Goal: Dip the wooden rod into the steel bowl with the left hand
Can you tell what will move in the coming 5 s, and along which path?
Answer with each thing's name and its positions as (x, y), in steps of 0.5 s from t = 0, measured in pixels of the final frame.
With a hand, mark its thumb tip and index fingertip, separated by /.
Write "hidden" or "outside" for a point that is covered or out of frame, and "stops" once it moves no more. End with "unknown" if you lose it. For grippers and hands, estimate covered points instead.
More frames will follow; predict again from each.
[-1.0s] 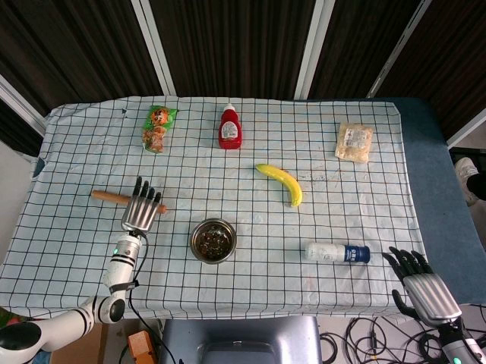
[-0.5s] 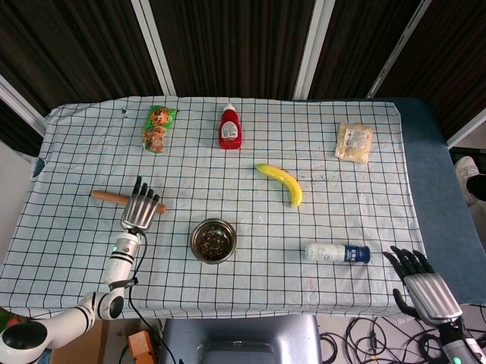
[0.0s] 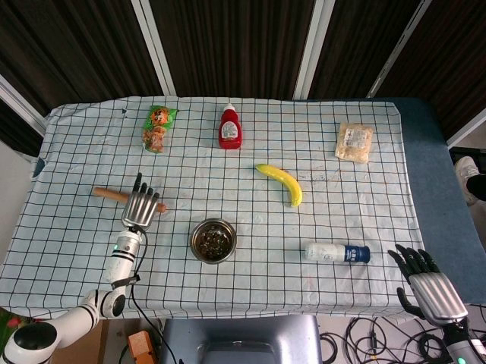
wooden rod: (129, 199) (132, 199) (127, 189) (122, 193) (109, 203) (109, 198) (114, 195) (114, 199) (115, 199) (130, 201) (166, 218)
left robot hand: (155, 206)/(158, 193) (151, 199)/(151, 186) (132, 182)/(123, 168) (117, 185)/(119, 180) (107, 190)/(115, 184) (106, 181)/(109, 171) (117, 184)/(121, 174) (115, 187)/(116, 174) (118, 190)/(120, 182) (130, 190)/(135, 186) (170, 210)/(172, 204)

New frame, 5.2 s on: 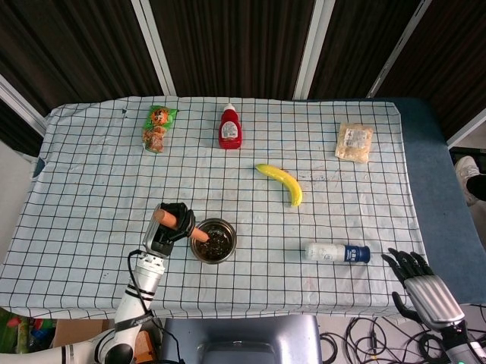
wooden rod: (182, 227) (201, 230) (207, 233) (205, 227) (208, 233) (182, 220) (146, 219) (135, 224) (139, 232) (140, 237) (140, 238)
left robot hand: (189, 220)/(189, 213) (210, 225)/(206, 215) (216, 229)/(213, 220) (216, 223)/(210, 215) (221, 231)/(217, 221) (200, 221)/(194, 211) (166, 232)/(168, 218) (163, 235)/(161, 216) (164, 241)/(170, 212) (164, 244)/(170, 212) (109, 274)/(113, 235)

